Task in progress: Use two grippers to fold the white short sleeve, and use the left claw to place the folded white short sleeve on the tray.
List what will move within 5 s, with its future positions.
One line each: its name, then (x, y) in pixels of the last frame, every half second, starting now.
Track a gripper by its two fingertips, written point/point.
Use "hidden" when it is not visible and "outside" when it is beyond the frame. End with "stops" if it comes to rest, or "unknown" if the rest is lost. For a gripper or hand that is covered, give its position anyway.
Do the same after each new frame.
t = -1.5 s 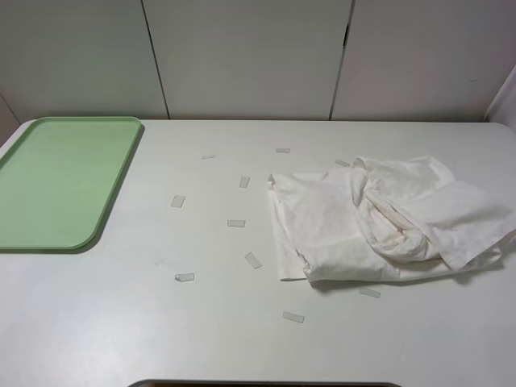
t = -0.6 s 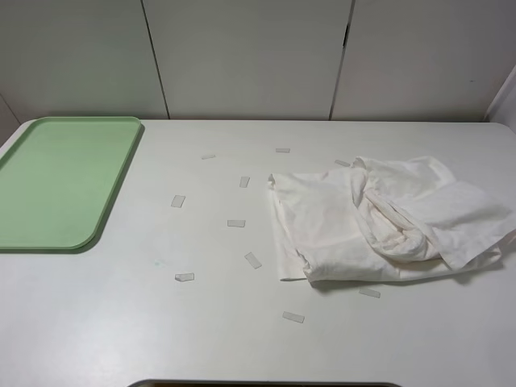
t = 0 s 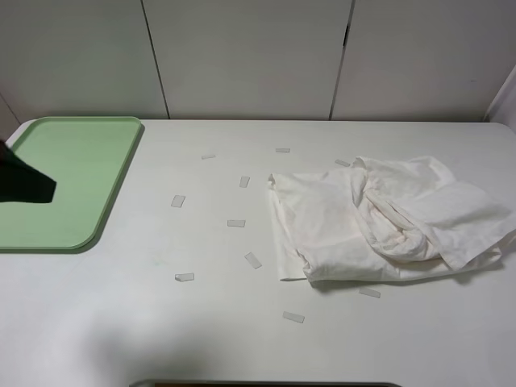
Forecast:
white short-sleeve shirt: (384, 223) (384, 223) (384, 223) (384, 223) (384, 223) (384, 223) (384, 223) (376, 225) (336, 230) (264, 229) (204, 218)
black left gripper: (0, 202)/(50, 201) (81, 204)/(155, 202) (161, 206)/(260, 204) (213, 223)/(301, 220) (240, 231)/(321, 227) (258, 232)/(320, 228) (281, 232)/(302, 230) (281, 228)/(288, 228) (245, 213)/(251, 213) (187, 182)/(193, 182) (142, 150)/(148, 150)

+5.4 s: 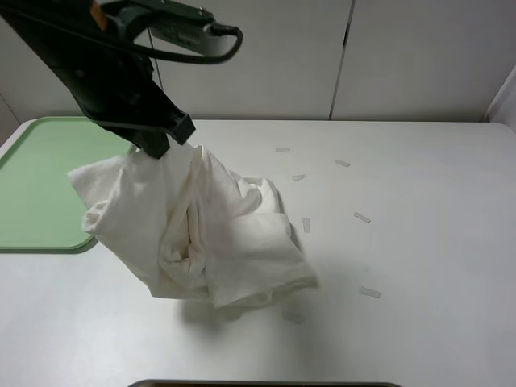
white short-sleeve shirt: (194, 228) (219, 246) (229, 250) (230, 250) (230, 250) (230, 250) (230, 250) (230, 250) (231, 250) (235, 248) (240, 247)
black left gripper: (154, 156)/(160, 156) (224, 204)/(229, 205) (250, 218)/(270, 225) (230, 198)/(287, 221) (222, 193)/(293, 223) (226, 205)/(288, 233) (214, 175)/(281, 201) (169, 185)/(235, 202) (146, 227)/(204, 240) (169, 236)/(208, 245) (192, 246)/(213, 250)

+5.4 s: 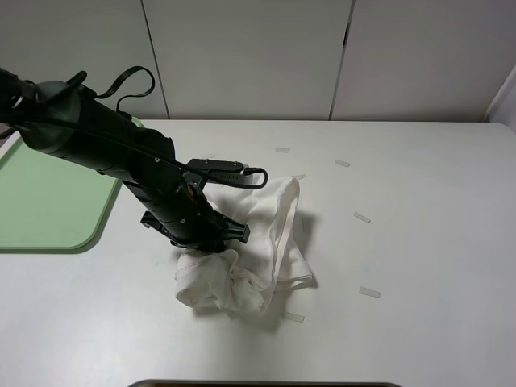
white short-sleeve shirt: (243, 246) (179, 225) (116, 204) (64, 181) (47, 163) (75, 158) (115, 154) (136, 143) (146, 137) (123, 145) (99, 153)
black left gripper: (208, 252)/(216, 254) (148, 228)/(155, 229) (87, 203)/(94, 204) (33, 179)/(39, 180) (16, 163)/(23, 164) (53, 158)/(61, 158) (96, 153)/(104, 154) (116, 143)/(123, 144) (124, 138)/(132, 139) (99, 147)/(106, 148) (74, 155)/(81, 156)

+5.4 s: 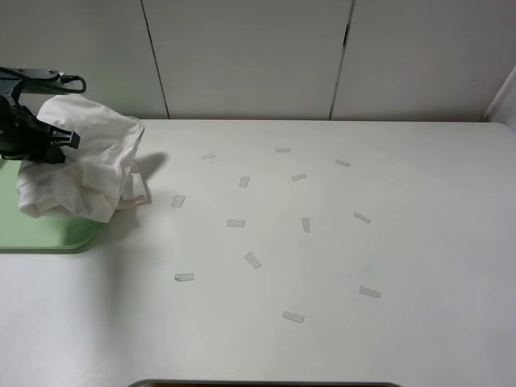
white short-sleeve shirt: (81, 160) (65, 168) (49, 175) (43, 180) stops
black left gripper: (53, 162)/(60, 163) (42, 169)/(52, 170) (30, 175)/(44, 177) (16, 158)/(31, 160) (0, 133)/(17, 135) outside outside outside outside outside outside

